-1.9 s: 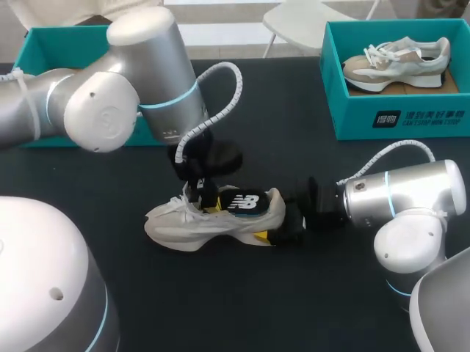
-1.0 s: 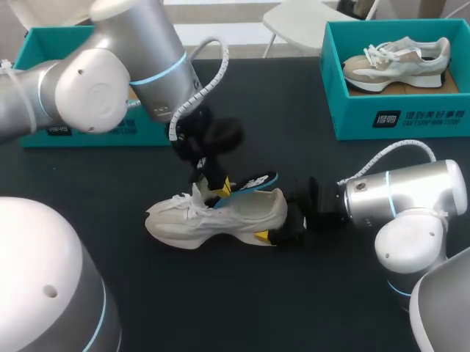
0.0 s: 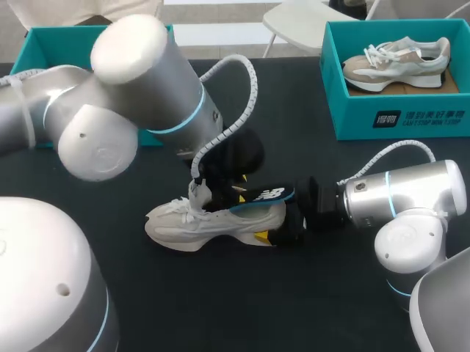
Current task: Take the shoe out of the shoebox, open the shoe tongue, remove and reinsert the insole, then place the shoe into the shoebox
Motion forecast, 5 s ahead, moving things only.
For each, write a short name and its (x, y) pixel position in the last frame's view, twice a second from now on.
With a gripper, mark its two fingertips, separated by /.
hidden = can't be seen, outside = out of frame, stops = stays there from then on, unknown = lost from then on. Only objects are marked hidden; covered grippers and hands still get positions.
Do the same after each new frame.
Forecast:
black and blue insole: (238, 202) (238, 202) (238, 203) (239, 202) (242, 196) (253, 176) (266, 139) (270, 115) (272, 103) (263, 98) (265, 110)
robot's left gripper: (241, 185)/(240, 202) (244, 194)/(244, 213) (242, 196)/(243, 216) (248, 193)/(250, 211) (256, 199)/(256, 202) (264, 168)/(264, 170) (284, 130)/(284, 132) (282, 117)/(281, 119) (283, 102)/(283, 105) (274, 84)/(274, 86) (275, 92)/(274, 92)

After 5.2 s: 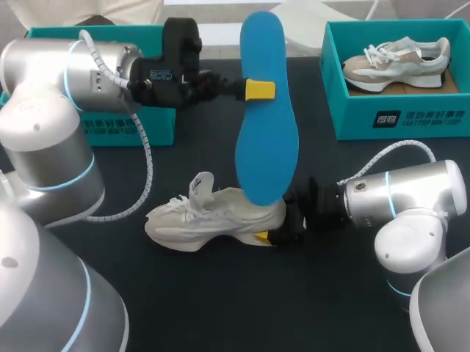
black and blue insole: (267, 115) (277, 112) (287, 106) stops
robot's left gripper: (275, 92)/(274, 92) (289, 88)/(288, 87) (300, 73)/(300, 73) stops
robot's right gripper: (256, 239)/(260, 212) (256, 239)/(260, 212) (256, 239)/(260, 212) (256, 239)/(260, 212) (259, 236)/(265, 205) (273, 230)/(277, 196) (283, 227)/(285, 191) (280, 224)/(279, 187) (281, 218)/(282, 183) stops

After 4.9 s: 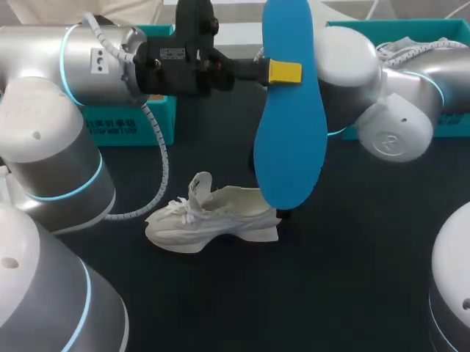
beige sneaker: (214, 219) (214, 219) (214, 219) (214, 219) (214, 219) (214, 219) (218, 216) (234, 200) (236, 193) (248, 187) (246, 193)
robot's right gripper: (280, 219)/(282, 185) (282, 219)/(284, 184) (278, 213)/(280, 181) (257, 211)/(257, 179) (241, 210)/(241, 179) (235, 212)/(235, 194) (238, 208)/(238, 207) (259, 200)/(259, 199) (258, 193)/(259, 192) (270, 198)/(271, 198) (262, 209)/(263, 209)

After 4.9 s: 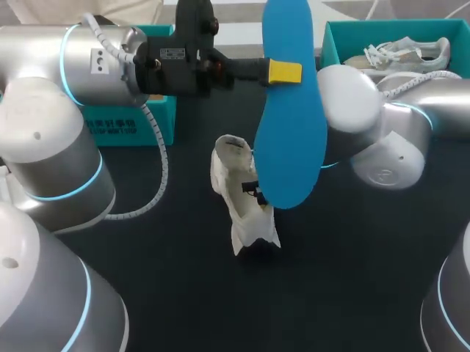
beige sneaker: (245, 191) (249, 198) (249, 206) stops
black and blue insole: (290, 108) (290, 108) (290, 108) (290, 108) (290, 108) (290, 108) (290, 108) (290, 108) (290, 108) (291, 114) (277, 111)
robot's left gripper: (301, 77)/(301, 76) (301, 77)/(301, 76) (301, 77)/(301, 76) (301, 77)/(301, 76) (301, 77)/(301, 76) (301, 77)/(301, 76) (301, 77)/(301, 76) (301, 77)/(301, 76) (301, 77)/(301, 76) (303, 98)/(303, 99) (289, 114)/(289, 116)
robot's right gripper: (262, 207)/(263, 207) (264, 218)/(265, 218) (263, 226)/(269, 226) (255, 207)/(287, 216) (253, 197)/(288, 212) (264, 154)/(291, 182) (279, 108)/(292, 146) (296, 73)/(301, 113) (299, 79)/(304, 115) stops

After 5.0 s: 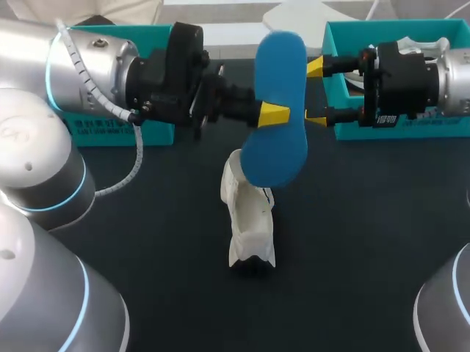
black and blue insole: (277, 111) (271, 111) (251, 133) (245, 127) (250, 119) (255, 112) (268, 112) (272, 112) (269, 112) (268, 122) (267, 132)
robot's left gripper: (289, 114)/(289, 116) (283, 117)/(282, 121) (260, 136)/(259, 139) (253, 133)/(252, 136) (246, 138)/(246, 140) (259, 129)/(258, 131) (277, 127)/(276, 129) (280, 126)/(280, 127) (276, 127)/(276, 133) (235, 106)/(231, 140) (227, 90)/(208, 133)
robot's right gripper: (299, 79)/(304, 116) (300, 79)/(305, 116) (300, 79)/(305, 115) (300, 79)/(305, 115) (300, 79)/(305, 116) (285, 83)/(289, 121) (283, 85)/(285, 107) (272, 91)/(273, 100) (273, 98)/(273, 99) (272, 107)/(272, 109) (270, 116)/(271, 118)

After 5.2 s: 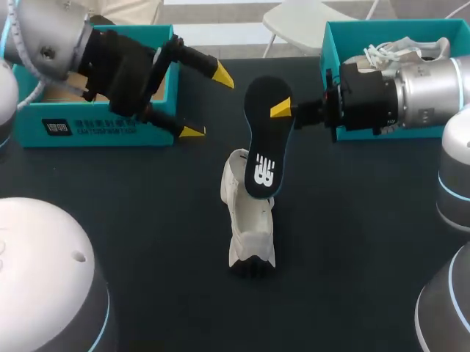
black and blue insole: (267, 135) (264, 136) (263, 137) (263, 137) (262, 138) (264, 138) (264, 138) (263, 136) (262, 133) (255, 135) (246, 138)
robot's left gripper: (231, 89)/(206, 132) (242, 92)/(202, 127) (251, 87)/(202, 106) (265, 88)/(212, 97) (276, 88)/(222, 93) (258, 83)/(207, 94) (221, 82)/(178, 103) (208, 80)/(175, 109) (200, 81)/(175, 110) (201, 86)/(190, 117) (219, 92)/(214, 122)
robot's right gripper: (270, 118)/(271, 120) (267, 119)/(268, 121) (266, 119)/(266, 121) (265, 119)/(265, 121) (265, 119)/(265, 121) (266, 120)/(267, 121) (267, 119)/(267, 121) (269, 123)/(269, 125) (267, 113)/(267, 115) (256, 118)/(256, 120) (250, 121)/(250, 123)

